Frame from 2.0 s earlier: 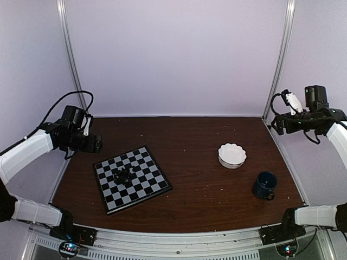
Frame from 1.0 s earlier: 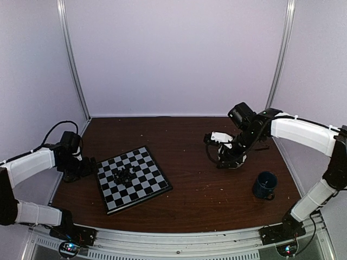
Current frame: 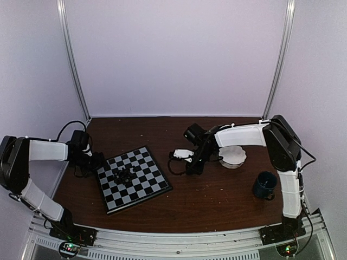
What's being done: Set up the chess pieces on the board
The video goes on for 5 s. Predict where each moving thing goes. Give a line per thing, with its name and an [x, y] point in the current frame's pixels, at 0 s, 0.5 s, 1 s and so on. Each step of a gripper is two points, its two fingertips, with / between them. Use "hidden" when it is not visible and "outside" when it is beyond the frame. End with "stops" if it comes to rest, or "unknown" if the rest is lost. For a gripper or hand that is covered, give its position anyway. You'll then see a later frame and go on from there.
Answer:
black and grey chessboard: [130, 178] [140, 175] [156, 178] [164, 180] stops
cluster of black chess pieces: [124, 176] [135, 173] [155, 173] [161, 173] stops
small black chess piece: [115, 177] [120, 172] [137, 156] [147, 152] [146, 151] [146, 151] [147, 151] [147, 151] [147, 151] [148, 149] [154, 141]
tall black chess piece: [128, 168] [141, 167] [164, 170] [173, 171] stops
black chess rook: [133, 175] [143, 174] [162, 177] [172, 177] stops
robot's left gripper: [95, 173]/[108, 165] [109, 161]/[122, 154] [142, 150]/[154, 147] [153, 144]/[166, 144] [134, 144]/[146, 144] [138, 146]/[147, 147] [139, 147]/[148, 147] [143, 142]/[150, 142] [146, 145]/[151, 145] [146, 148]/[148, 148] [154, 134]/[156, 134]
robot's right gripper: [187, 174]/[188, 173] [176, 182]/[176, 181] [186, 197]/[186, 196] [201, 201]/[201, 198] [211, 166]/[212, 163] [214, 167]/[214, 165] [215, 169]/[215, 167] [215, 170]/[216, 167] [216, 171]/[217, 168] [216, 171]/[217, 168] [219, 168]/[220, 165]

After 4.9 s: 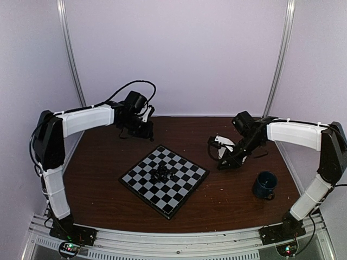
black and grey chessboard: [164, 180] [164, 180] [164, 180] [164, 180] [164, 180] [164, 180] [164, 180] [164, 180] [164, 180] [169, 176] [170, 174]
cluster of black chess pieces: [162, 173] [162, 173] [162, 173] [162, 173] [162, 173] [162, 173] [162, 173] [162, 173] [162, 173] [167, 168] [167, 167]
small black chess piece: [152, 138] [172, 159] [174, 164] [173, 163] [172, 163] [172, 163] [172, 163] [172, 163] [172, 163] [177, 161] [176, 161]
tall black chess piece: [173, 171] [173, 171] [173, 171] [173, 171] [173, 171] [173, 171] [173, 171] [173, 171] [173, 170] [178, 167] [179, 166]
robot's left gripper: [151, 136]/[153, 137] [171, 158]/[173, 159] [176, 164]/[177, 164] [173, 166]/[175, 167] [168, 164]/[174, 165] [164, 155]/[173, 159] [127, 156]/[130, 157] [118, 185]/[118, 185] [121, 185]/[121, 185] [127, 177]/[127, 177] [133, 169]/[133, 169]
robot's right gripper: [218, 168]/[219, 166] [220, 168]/[221, 166] [221, 168]/[222, 166] [221, 168]/[222, 166] [220, 168]/[221, 166] [220, 168]/[221, 166] [213, 152]/[214, 151] [207, 157]/[207, 157] [207, 164]/[207, 163] [206, 167]/[206, 166] [206, 174]/[206, 173]

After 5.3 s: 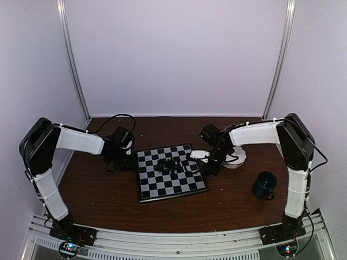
black and grey chessboard: [170, 172] [173, 173] [178, 176] [177, 178] stops
cluster of black chess pieces: [168, 166] [173, 167] [179, 170] [176, 172] stops
small black chess piece: [175, 161] [181, 162] [185, 165] [182, 168] stops
tall black chess piece: [179, 166] [185, 168] [190, 171] [188, 173] stops
black chess rook: [172, 173] [176, 174] [181, 178] [180, 180] stops
robot's left gripper: [135, 168]/[135, 168] [141, 173]/[141, 173] [142, 189]/[142, 189] [141, 196]/[141, 196] [128, 199]/[131, 200] [118, 157]/[135, 162] [117, 145]/[129, 147] [116, 140]/[127, 141] stops
robot's right gripper: [205, 176]/[205, 175] [208, 184]/[208, 183] [214, 188]/[215, 187] [214, 187]/[214, 186] [217, 183]/[217, 180] [206, 166]/[209, 153] [192, 171]/[195, 161] [190, 170]/[192, 162] [187, 172]/[189, 165] [186, 172]/[188, 167] [186, 172]/[187, 171]

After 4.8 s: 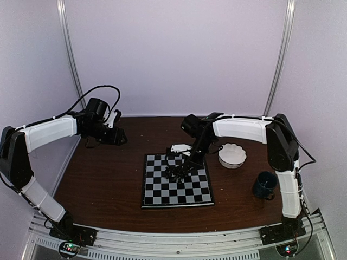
tall black chess piece: [187, 173] [187, 172] [183, 180] [178, 194] [176, 197] stops
robot's left gripper: [116, 141]/[127, 141] [117, 141]/[127, 142] [116, 140]/[126, 141] [116, 140]/[126, 141] [116, 141]/[126, 141] [125, 143]/[133, 145] [164, 174]/[170, 184] [168, 180]/[178, 187] [171, 189]/[180, 195] [172, 193]/[179, 197] [175, 194]/[177, 196]
robot's right gripper: [186, 173]/[187, 170] [187, 172]/[187, 171] [185, 175]/[185, 173] [176, 197]/[176, 195] [175, 197]/[175, 195] [180, 189]/[179, 180] [227, 174]/[230, 167] [227, 170]/[230, 164] stops

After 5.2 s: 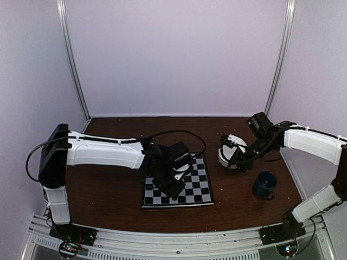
robot's left gripper: [175, 194]/[177, 195] [175, 193]/[176, 195] [174, 196]/[175, 198] [174, 196]/[177, 198] [170, 192]/[178, 199] [153, 152]/[165, 158] [135, 141]/[147, 146] [114, 134]/[124, 137] [111, 140]/[120, 142] [111, 136]/[120, 138] [111, 136]/[120, 138]
robot's right gripper: [226, 170]/[229, 164] [226, 170]/[229, 164] [226, 170]/[229, 164] [226, 171]/[229, 164] [226, 171]/[229, 165] [227, 171]/[229, 164] [223, 170]/[225, 163] [206, 165]/[207, 158] [183, 177]/[183, 172] [182, 181]/[182, 175] [180, 183]/[181, 178]

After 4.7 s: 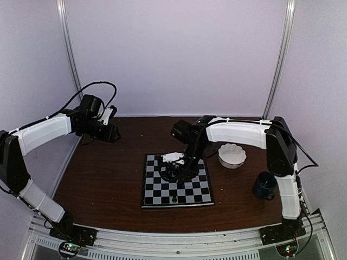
black chess rook: [179, 180] [179, 180] [187, 178] [199, 186] [207, 195] stops
robot's left gripper: [111, 136]/[120, 138] [112, 136]/[121, 138] [112, 136]/[121, 138] [112, 136]/[121, 138] [112, 136]/[121, 138] [112, 136]/[121, 138] [112, 136]/[121, 138] [112, 136]/[121, 138] [130, 142]/[138, 145] [155, 159]/[163, 162] [165, 166]/[172, 169]
robot's right gripper: [181, 183]/[181, 177] [180, 181]/[180, 178] [182, 179]/[182, 178] [208, 191]/[208, 189] [207, 193]/[207, 192] [207, 194]/[207, 193] [206, 195]/[206, 194] [206, 197]/[206, 193] [222, 171]/[223, 165] [230, 174]/[233, 168] [229, 174]/[232, 168]

